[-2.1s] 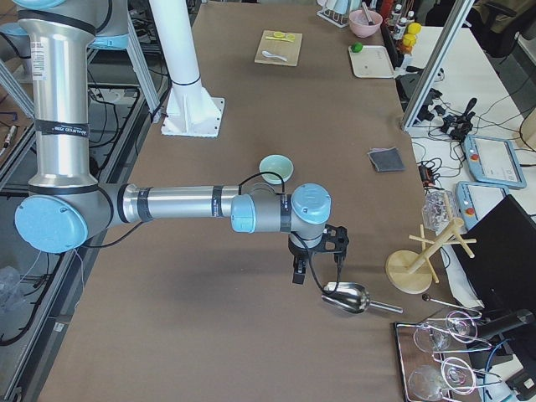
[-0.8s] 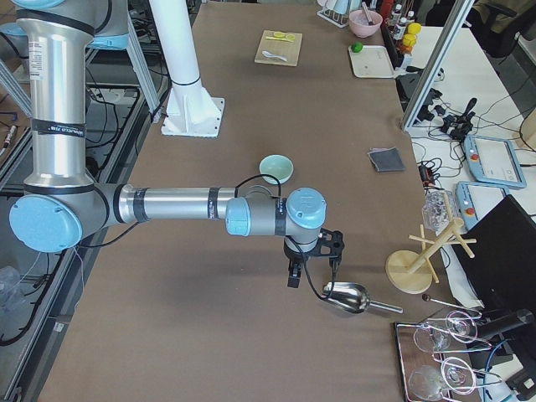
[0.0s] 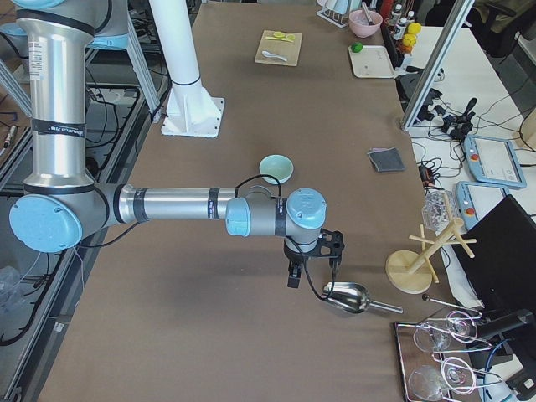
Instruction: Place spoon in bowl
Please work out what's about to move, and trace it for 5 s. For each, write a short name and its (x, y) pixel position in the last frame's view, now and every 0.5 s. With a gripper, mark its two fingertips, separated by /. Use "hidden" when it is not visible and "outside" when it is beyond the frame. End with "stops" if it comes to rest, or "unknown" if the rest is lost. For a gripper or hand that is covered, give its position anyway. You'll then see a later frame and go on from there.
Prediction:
robot's left gripper: outside outside outside outside outside outside/(311, 7) (319, 13)/(314, 19) (320, 18)/(317, 24) stops
robot's right gripper: (297, 252)/(293, 281) (297, 252)/(293, 281) (298, 252)/(293, 280) (299, 250)/(295, 279) (302, 244)/(298, 273) (307, 221)/(306, 248) (307, 201)/(309, 228) (303, 184)/(309, 208) (296, 170)/(301, 192) (288, 164)/(292, 184) (282, 171)/(286, 190)

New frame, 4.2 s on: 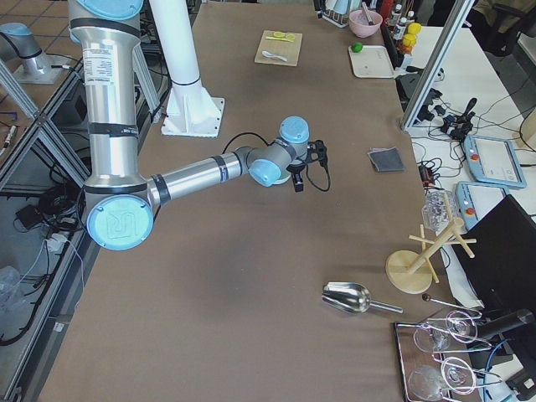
mint green bowl: (276, 169) (276, 169) (276, 169) (276, 169) (283, 158) (291, 142) (297, 117) (300, 111) stops
robot's left gripper: (321, 18)/(317, 24) (321, 18)/(317, 24) (321, 18)/(317, 24) (322, 18)/(318, 24) (322, 18)/(318, 24) (322, 18)/(318, 24) (321, 20)/(318, 25) (321, 21)/(317, 26) (321, 22)/(317, 28) (323, 24)/(319, 30) (316, 38)/(312, 42)
robot's right gripper: (293, 167)/(298, 188) (286, 167)/(290, 186) (280, 172)/(284, 190) (279, 175)/(281, 187) (280, 180)/(280, 180) (291, 152)/(291, 152) (296, 127)/(296, 127) (297, 117)/(297, 118) (299, 117)/(299, 117) (300, 114)/(299, 121) (307, 108)/(303, 123)

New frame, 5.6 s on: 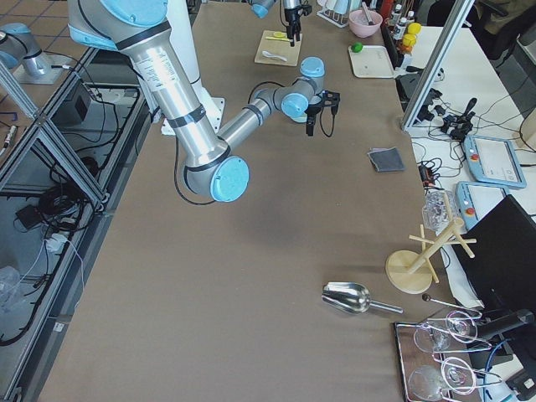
robot's left gripper: (295, 46)/(290, 50) (286, 48)/(280, 54) (281, 54)/(275, 59) (280, 56)/(274, 61) (277, 60)/(275, 62) (277, 60)/(274, 62) (277, 60)/(274, 62) (276, 60)/(276, 60) (278, 60)/(277, 60) (292, 69)/(292, 69) (314, 87)/(314, 87)

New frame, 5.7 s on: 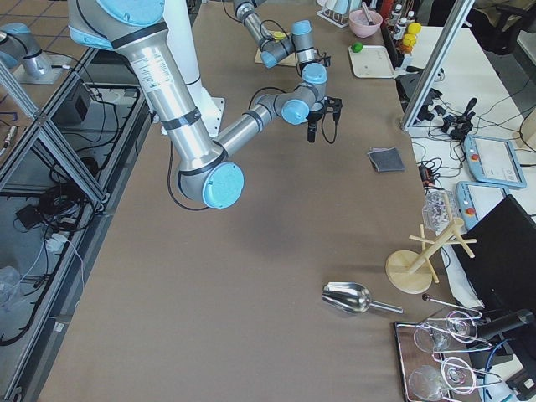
robot's left gripper: (311, 108)/(311, 109) (307, 109)/(307, 110) (312, 98)/(308, 100) (326, 69)/(321, 72) (330, 36)/(324, 39) (323, 12)/(316, 16) (315, 2)/(309, 6) outside/(307, 4) outside outside outside/(297, 2)
robot's right gripper: (314, 124)/(312, 141) (315, 132)/(314, 150) (321, 140)/(320, 158) (323, 168)/(325, 189) (317, 200)/(317, 224) (317, 216)/(315, 242) (309, 228)/(306, 255) (297, 245)/(297, 274) (292, 254)/(290, 283) stops

